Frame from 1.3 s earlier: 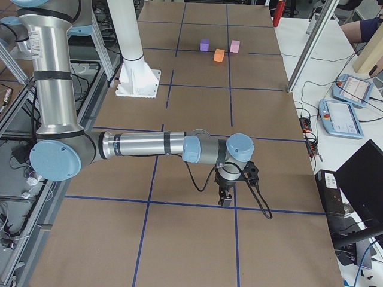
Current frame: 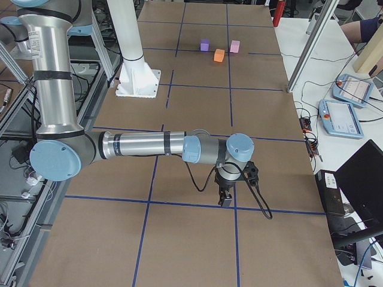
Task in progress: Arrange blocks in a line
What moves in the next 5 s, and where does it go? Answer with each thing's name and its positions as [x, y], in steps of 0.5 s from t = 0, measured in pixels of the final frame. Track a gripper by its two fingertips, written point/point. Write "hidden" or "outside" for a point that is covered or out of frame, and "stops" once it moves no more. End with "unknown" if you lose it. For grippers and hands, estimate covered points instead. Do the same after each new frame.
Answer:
robot's left gripper: outside outside [222, 2]/[221, 7] [225, 15]/[224, 20] [223, 31]/[222, 36] [219, 42]/[217, 48] [218, 48]/[216, 54] [217, 51]/[214, 57] [217, 52]/[214, 58] stops

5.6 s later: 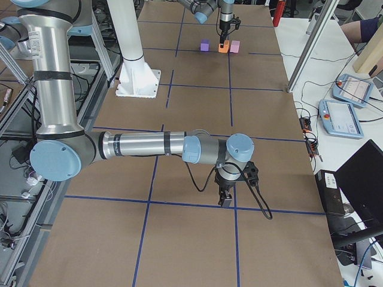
orange block: [224, 47] [222, 42] [221, 38] [221, 40] [221, 43] [220, 45] stops
robot's left gripper: [220, 46]/[218, 50] [219, 38]/[218, 41] [216, 37]/[216, 40] [216, 40]/[216, 43] [217, 43]/[216, 46] [216, 44]/[215, 47] [216, 45]/[215, 48] [216, 44]/[215, 49] [217, 42]/[216, 47] [222, 31]/[221, 36] [219, 21]/[219, 26]

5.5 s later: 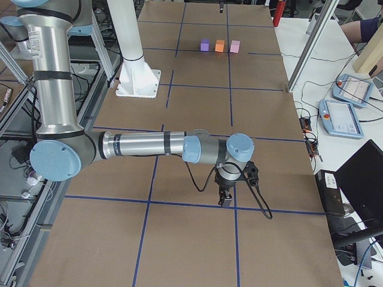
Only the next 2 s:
robot's left gripper: [217, 11]/[218, 16] [217, 0]/[216, 5] outside/[213, 3] stops

